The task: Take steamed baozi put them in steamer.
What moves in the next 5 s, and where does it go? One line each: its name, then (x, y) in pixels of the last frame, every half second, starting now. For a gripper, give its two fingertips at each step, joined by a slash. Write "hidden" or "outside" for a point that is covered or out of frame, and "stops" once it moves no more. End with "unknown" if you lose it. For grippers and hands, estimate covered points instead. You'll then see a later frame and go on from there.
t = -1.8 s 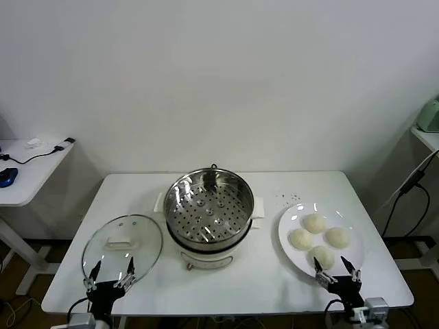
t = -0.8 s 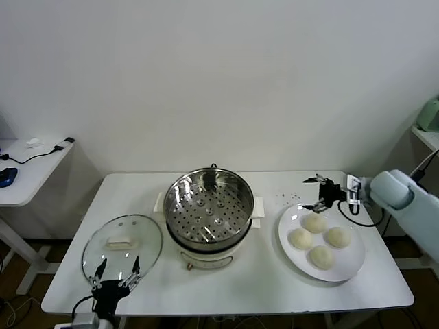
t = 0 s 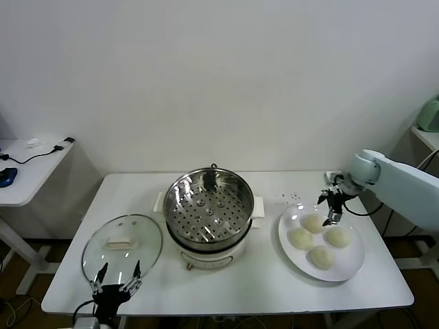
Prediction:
white baozi: (314, 223) (313, 223) (313, 221) (289, 212) (250, 196) (217, 185) (212, 189) (209, 193) stops
robot's right gripper: (318, 206)/(322, 228) (314, 211)/(317, 232) (314, 215)/(316, 231) (299, 186)/(306, 202) (227, 171)/(245, 183) (204, 185)/(224, 189) (202, 190)/(221, 193) (198, 186)/(222, 192) (239, 155)/(261, 170) (293, 192)/(304, 215) (304, 219)/(310, 242)

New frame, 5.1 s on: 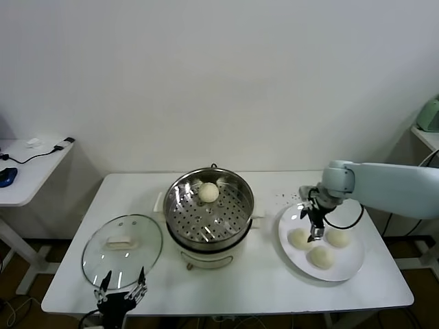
white baozi: (300, 239) (300, 238) (300, 223) (258, 176) (201, 189) (188, 204) stops
robot's left gripper: (110, 272)/(141, 268) (110, 273)/(142, 268) (111, 273)/(142, 268) (114, 269)/(145, 265) (113, 269)/(145, 265) (114, 270)/(146, 267) (116, 271)/(148, 267) (117, 270)/(149, 266) (118, 270)/(150, 267) (119, 273)/(151, 270) (119, 274)/(151, 271)
robot's right gripper: (304, 222)/(309, 245) (301, 230)/(305, 248) (300, 209)/(303, 224) (244, 161)/(247, 177) (200, 186)/(202, 202) (190, 197)/(191, 213) (190, 192)/(193, 215) (258, 172)/(265, 196) (322, 217)/(331, 243) (325, 242)/(332, 268) (323, 248)/(328, 270)

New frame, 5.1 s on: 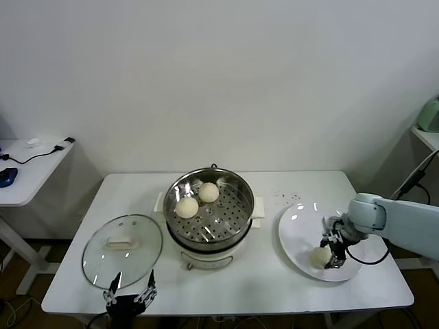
white baozi: (321, 257) (277, 217) (235, 193) (212, 222) (205, 231) stops
white baozi: hidden hidden (338, 237) (338, 237) (338, 237) (338, 237) (338, 237) (338, 237) (337, 237) (327, 229) (275, 196)
robot's right gripper: (323, 249)/(327, 269) (304, 197)/(310, 215) (221, 193)/(239, 206) (203, 225)/(224, 230) (193, 229)/(220, 233) (234, 174)/(259, 190) (319, 187)/(331, 210) (337, 216)/(345, 240) (339, 226)/(346, 249) (338, 226)/(343, 244) (295, 176)/(298, 195)

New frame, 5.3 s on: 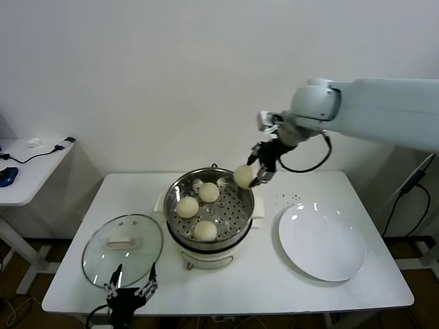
white baozi: (244, 176) (232, 199) (229, 206) stops
robot's left gripper: (121, 266)/(153, 264) (118, 265)/(150, 262) (117, 265)/(149, 263) (116, 264)/(149, 261) (110, 250)/(142, 247) (106, 235)/(138, 233) (96, 234)/(130, 234) (86, 229)/(116, 236) (102, 237)/(116, 250) (109, 232)/(117, 246) (112, 230)/(118, 243)
robot's right gripper: (249, 169)/(251, 189) (237, 191)/(239, 211) (233, 198)/(235, 217) (229, 175)/(231, 198) (248, 105)/(235, 127) (307, 124)/(285, 136) (333, 192)/(309, 196) (334, 234)/(309, 236) (333, 234)/(308, 235) (334, 232)/(309, 233) (331, 229)/(305, 230)

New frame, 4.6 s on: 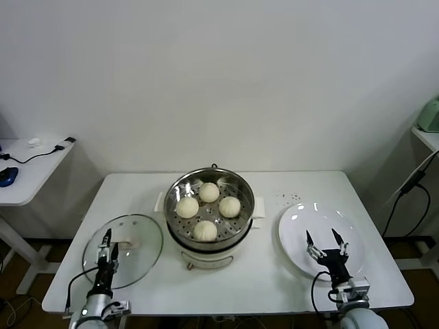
glass lid with white handle: (122, 252) (122, 252) (120, 252) (107, 228) (116, 209) (158, 203) (199, 203) (209, 205) stops
robot's left gripper: (109, 231)/(116, 244) (112, 230)/(117, 243) (114, 234)/(116, 239) (96, 222)/(97, 223) (92, 189)/(93, 190) (146, 184)/(147, 186) (190, 183)/(190, 185) (203, 183)/(204, 185) (200, 187)/(200, 188) (204, 186)/(206, 194) (175, 179)/(192, 197)
robot's right gripper: (334, 231)/(309, 232) (330, 228)/(304, 229) (325, 227)/(299, 229) (326, 223)/(300, 226) (321, 226)/(295, 229) (319, 228)/(293, 231) (328, 231)/(302, 233) (336, 232)/(309, 233) (336, 231)/(309, 232) (331, 230)/(304, 232) (327, 229)/(301, 230)

